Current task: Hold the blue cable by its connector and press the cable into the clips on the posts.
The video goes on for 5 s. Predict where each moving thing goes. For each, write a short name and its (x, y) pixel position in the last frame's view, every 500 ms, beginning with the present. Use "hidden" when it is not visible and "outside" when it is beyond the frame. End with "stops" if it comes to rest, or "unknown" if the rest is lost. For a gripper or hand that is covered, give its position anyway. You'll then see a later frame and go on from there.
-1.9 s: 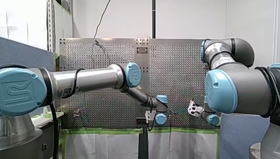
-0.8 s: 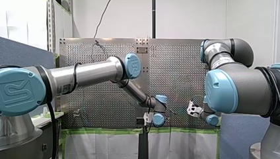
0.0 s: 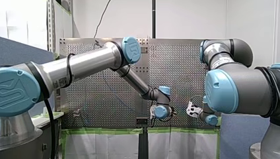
robot's left gripper: (172, 111) (176, 116) (174, 114) (172, 119) (171, 117) (171, 115) stops

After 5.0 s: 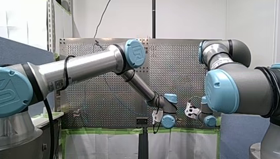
blue cable with connector: (124, 104) (124, 104) (122, 105) (119, 105) stops
robot's left gripper: (173, 114) (172, 115) (172, 112) (169, 121) (165, 122) (162, 126) (165, 119) (171, 113) (170, 107) (169, 100) (164, 107)
robot's right gripper: (189, 109) (189, 109) (190, 115) (190, 115) (190, 119) (191, 123) (191, 122) (192, 119) (192, 118) (193, 115) (193, 115)

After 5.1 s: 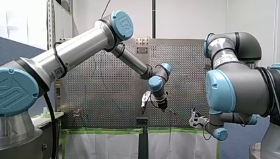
robot's left gripper: (164, 107) (169, 109) (166, 115) (166, 114) (162, 114) (160, 121) (165, 117) (162, 119) (161, 122) (159, 124) (157, 126)
robot's right gripper: (192, 115) (191, 115) (190, 115) (190, 115) (189, 115) (188, 115) stops

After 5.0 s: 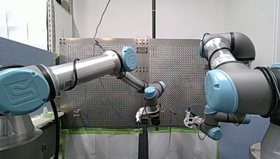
robot's left gripper: (157, 126) (156, 127) (158, 130) (161, 131) (160, 132) (160, 134) (159, 138) (159, 137) (158, 136) (160, 134) (163, 133)

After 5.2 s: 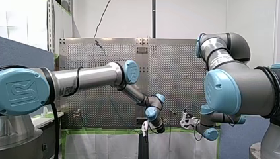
blue cable with connector: (115, 108) (115, 108) (116, 107) (116, 105) (118, 104) (120, 103) (121, 102) (122, 101) (124, 100) (124, 98) (125, 97)
robot's left gripper: (162, 131) (160, 121) (167, 113) (165, 106) (157, 114) (160, 114) (163, 116) stops
robot's right gripper: (184, 116) (189, 116) (191, 115) (192, 115) (194, 115) (199, 114) (200, 114) (199, 112) (198, 111) stops

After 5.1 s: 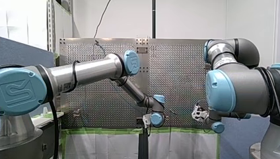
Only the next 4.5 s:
robot's left gripper: (162, 116) (162, 114) (160, 110) (160, 108) (163, 112) (162, 115) (167, 115) (176, 110) (181, 104) (164, 122)

